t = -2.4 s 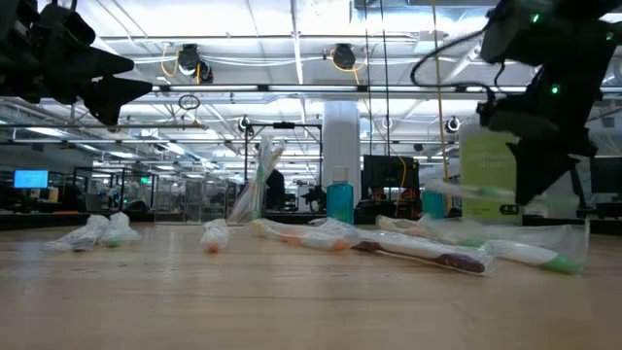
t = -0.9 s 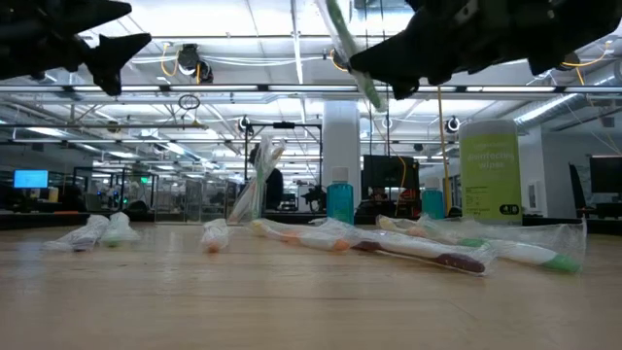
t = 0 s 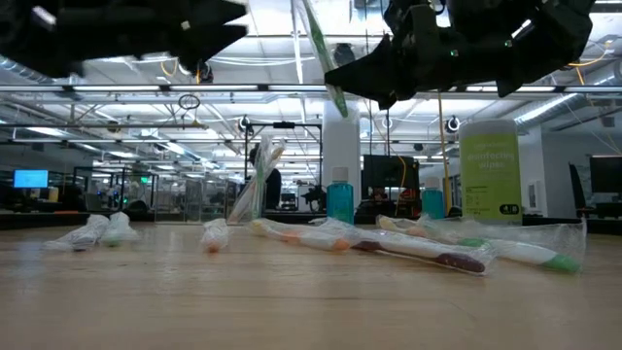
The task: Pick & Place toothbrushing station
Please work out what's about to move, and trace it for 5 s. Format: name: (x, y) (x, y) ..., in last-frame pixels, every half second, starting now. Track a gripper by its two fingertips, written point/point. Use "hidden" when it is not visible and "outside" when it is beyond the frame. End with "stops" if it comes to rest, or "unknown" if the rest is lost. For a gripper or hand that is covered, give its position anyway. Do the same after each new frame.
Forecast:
wrapped green toothbrush: (321, 51) (321, 52) (321, 52) (301, 52) (276, 66) (247, 125) (245, 153) (244, 165) (243, 177) stops
robot's left gripper: (254, 23)/(253, 4) outside outside outside (264, 3)/(265, 2) (256, 76)/(257, 76) (253, 107)/(253, 107) (249, 125)/(250, 124) (254, 140)/(257, 139) (255, 134)/(266, 128) (256, 93)/(271, 85)
robot's right gripper: (325, 78)/(325, 79) (325, 78)/(325, 79) (325, 78)/(325, 79) (325, 81)/(325, 83) (341, 83)/(339, 94) (379, 76)/(377, 87) (382, 79)/(381, 89) (382, 80)/(381, 89) (382, 80)/(381, 90) (382, 80)/(381, 90) (384, 89)/(385, 97)

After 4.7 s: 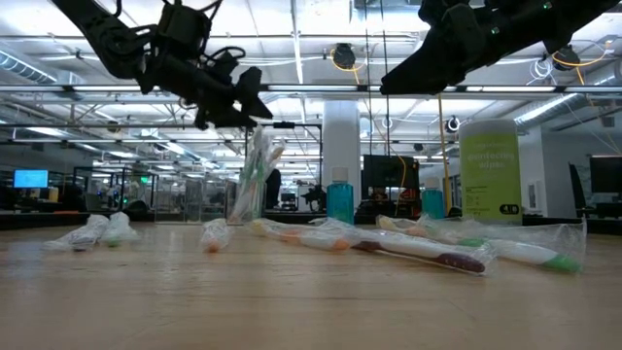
wrapped blue toothbrush: (520, 232) (520, 232) (520, 232) (520, 232) (520, 232) (520, 232) (520, 232) (520, 232) (520, 232) (530, 229) (463, 174)
robot's left gripper: (258, 122)/(273, 114) (255, 66)/(268, 56) (256, 44)/(265, 29) (256, 52)/(266, 36) (256, 52)/(266, 35) (256, 53)/(266, 36) (255, 56)/(265, 41) stops
robot's right gripper: (382, 80)/(381, 90) (388, 97)/(388, 104) (388, 96)/(389, 106) (388, 99)/(390, 110) (385, 132)/(386, 140) (399, 192)/(405, 192) (470, 208)/(486, 209) (462, 221)/(480, 226) (469, 238)/(483, 239) (469, 234)/(470, 234) (405, 148)/(405, 148)

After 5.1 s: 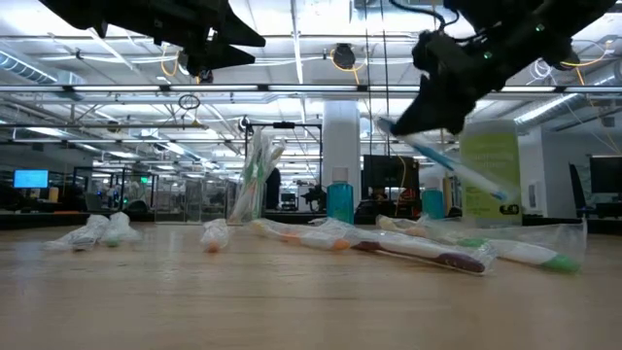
wrapped blue toothbrush: (445, 160) (391, 107) (384, 105) (376, 100) (371, 82) (371, 79) (372, 81) (372, 83) (369, 54) (308, 89) (258, 127)
robot's left gripper: (255, 59)/(265, 43) (287, 68)/(292, 47) (308, 74)/(314, 52) (314, 56)/(319, 32) (330, 39)/(332, 14) (343, 41)/(345, 15) (354, 41)/(358, 17) (355, 31)/(356, 24) (347, 4)/(347, 0) (295, 38)/(296, 36) (261, 78)/(262, 77)
robot's right gripper: (392, 131)/(393, 132) (363, 67)/(364, 68) (358, 61)/(359, 62) (348, 50)/(348, 51) (346, 30)/(346, 31) (346, 29)/(346, 30) (346, 32)/(346, 33) (346, 33)/(346, 35) (351, 52)/(349, 65) (377, 33)/(374, 50) (395, 45)/(396, 58)

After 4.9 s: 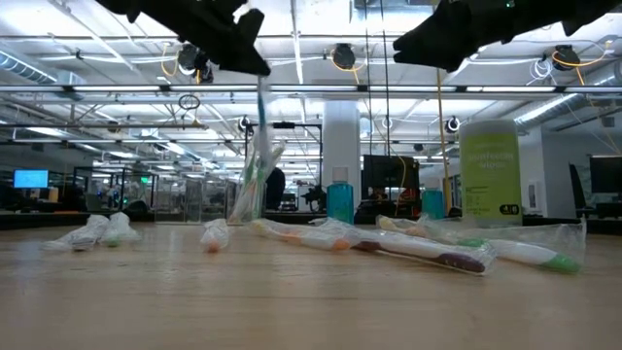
wrapped blue toothbrush: (262, 124) (243, 138) (241, 158) (243, 170) (244, 172) (245, 174) (246, 176) (247, 177) stops
robot's left gripper: (267, 74)/(268, 74) (246, 97)/(247, 97) (249, 113)/(250, 112) (255, 133)/(256, 133) (252, 132)/(259, 131) (246, 131)/(261, 129) (251, 141)/(259, 141) (257, 137)/(259, 137) (264, 143)/(264, 143) (271, 151)/(273, 151) (269, 150)/(282, 148)

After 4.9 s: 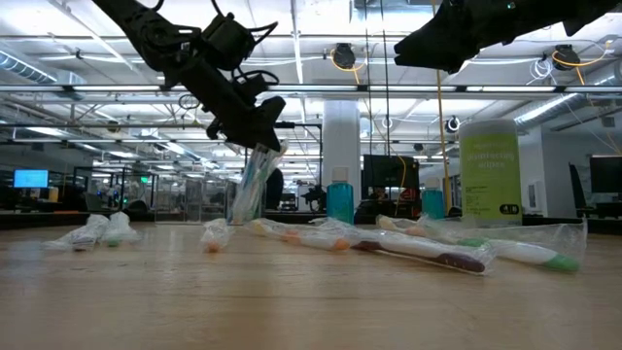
robot's left gripper: (268, 151)/(280, 150) (268, 113)/(282, 110) (251, 77)/(263, 71) (237, 54)/(246, 43) (223, 57)/(230, 45) (231, 19)/outside (230, 18)/outside (230, 16)/outside (231, 20)/outside (230, 28)/(224, 5) (230, 29)/(224, 5)
robot's right gripper: (395, 48)/(396, 60) (395, 48)/(396, 60) (396, 49)/(396, 61) (401, 70)/(401, 79) (413, 72)/(412, 81) (413, 89)/(405, 104) (418, 60)/(397, 84) (428, 100)/(408, 119) (370, 143)/(363, 153) (366, 200)/(361, 201) (359, 165)/(346, 176)

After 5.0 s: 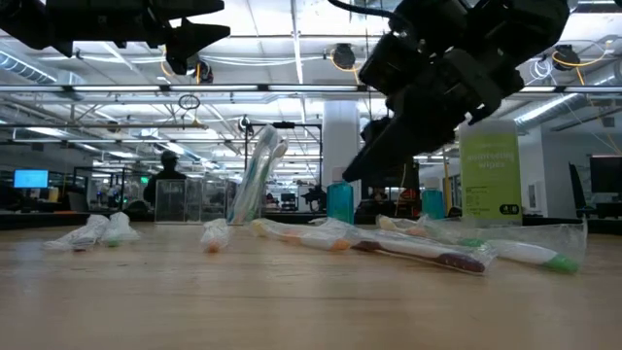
wrapped maroon toothbrush: (404, 247) (404, 246) (400, 243) (494, 255) (496, 255) (498, 256) (534, 251) (533, 247) (526, 249) (516, 252) (513, 252)
wrapped white and green toothbrush: (496, 246) (496, 246) (496, 246) (520, 244) (520, 244) (520, 244) (528, 239) (525, 238) (521, 238) (515, 238) (513, 238)
robot's left gripper: (230, 29)/(224, 5) (239, 37)/(234, 13) (239, 36)/(234, 13) (239, 36)/(234, 13) (239, 37)/(234, 12) (239, 43)/(235, 19) (239, 47)/(235, 23) (239, 46)/(235, 22) (239, 47)/(235, 23) (238, 54)/(237, 30) (238, 54)/(237, 30)
robot's right gripper: (359, 165)/(346, 176) (340, 212)/(331, 218) (347, 218)/(341, 221) (427, 246)/(402, 253) (416, 241)/(400, 246) (444, 244)/(432, 247) (512, 245)/(477, 242) (521, 135)/(499, 157) (603, 254)/(583, 259) (583, 192)/(566, 214) (605, 284)/(579, 279)

